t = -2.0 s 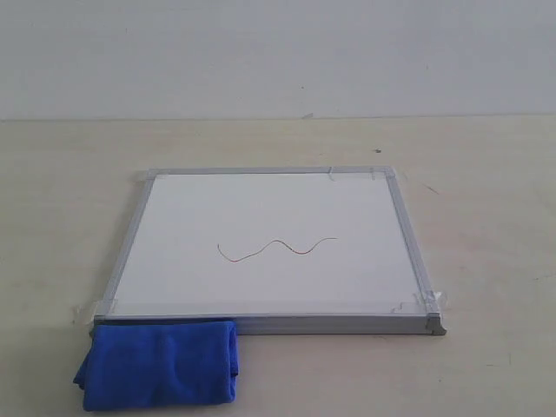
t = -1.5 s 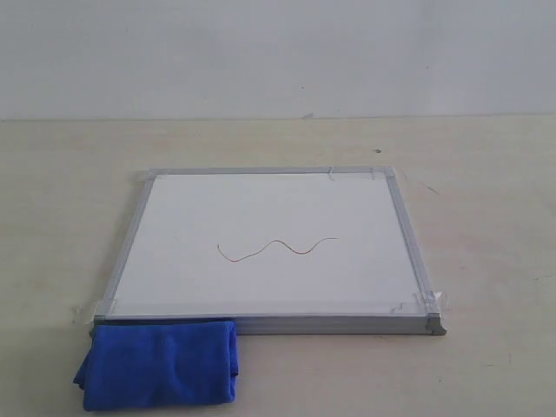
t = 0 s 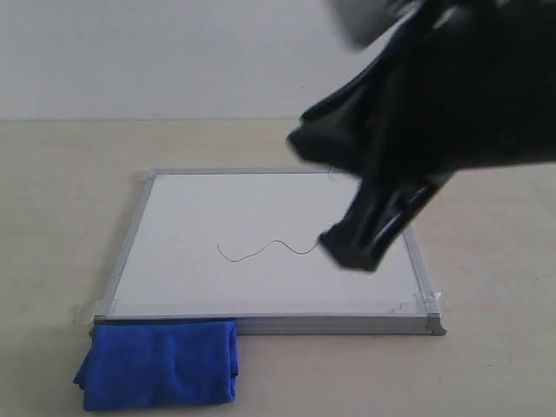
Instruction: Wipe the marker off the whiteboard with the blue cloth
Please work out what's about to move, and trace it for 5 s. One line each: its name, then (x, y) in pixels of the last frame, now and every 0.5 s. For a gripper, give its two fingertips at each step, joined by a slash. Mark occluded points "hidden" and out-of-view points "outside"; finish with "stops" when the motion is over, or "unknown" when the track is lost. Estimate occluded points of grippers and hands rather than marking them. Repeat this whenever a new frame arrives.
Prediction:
blue cloth: (160, 365) (160, 365) (160, 365) (160, 365) (160, 365) (160, 365) (160, 365) (160, 366) (160, 381) (301, 185) (336, 237)
robot's right gripper: (294, 142)/(303, 129) (216, 329)/(234, 279) (139, 409)/(163, 335) (128, 406)/(146, 331) (139, 403)/(160, 321) (137, 408)/(158, 322) (127, 415)/(147, 327) outside/(154, 338) (150, 398)/(151, 387) (270, 186)/(275, 181) (320, 239)/(325, 236)

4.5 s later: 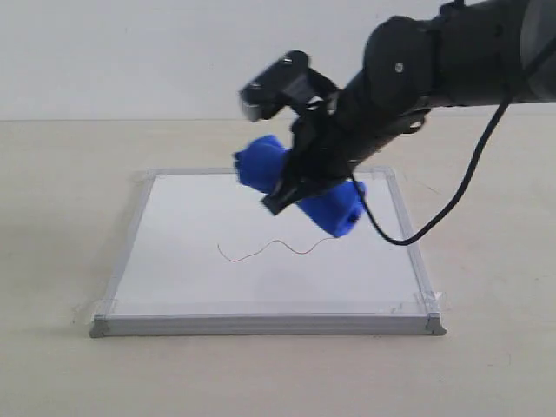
blue cloth: (301, 185) (336, 237) (248, 269) (341, 222) (313, 225) (226, 256) (276, 220) (321, 216) (249, 255) (333, 226) (276, 235)
robot's right gripper: (270, 186)/(275, 181) (320, 239)/(325, 236) (234, 278)/(239, 272) (327, 228)/(332, 224) (229, 273)/(234, 269) (194, 276)/(199, 271) (244, 237)/(249, 233) (297, 219)/(302, 215) (204, 281)/(208, 277) (313, 247)/(317, 242) (242, 222)/(247, 219)

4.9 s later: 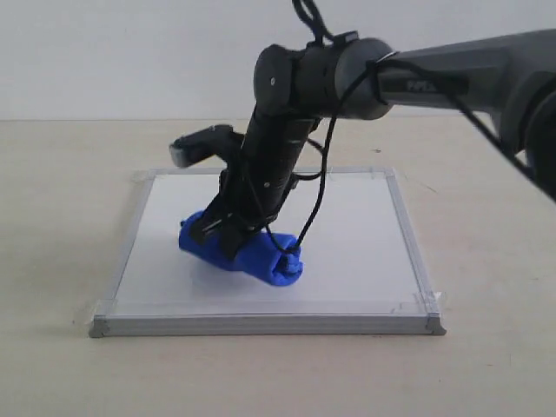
blue cloth: (241, 248) (398, 201) (458, 220) (445, 229) (440, 231) stops
robot's right gripper: (223, 253)/(228, 249) (396, 201)/(403, 200) (444, 212)/(451, 212) (414, 224)/(454, 220) (412, 193)/(452, 190) (421, 223)/(422, 222) (422, 163)/(423, 163) (479, 173)/(480, 173) (549, 149)/(550, 150) outside outside

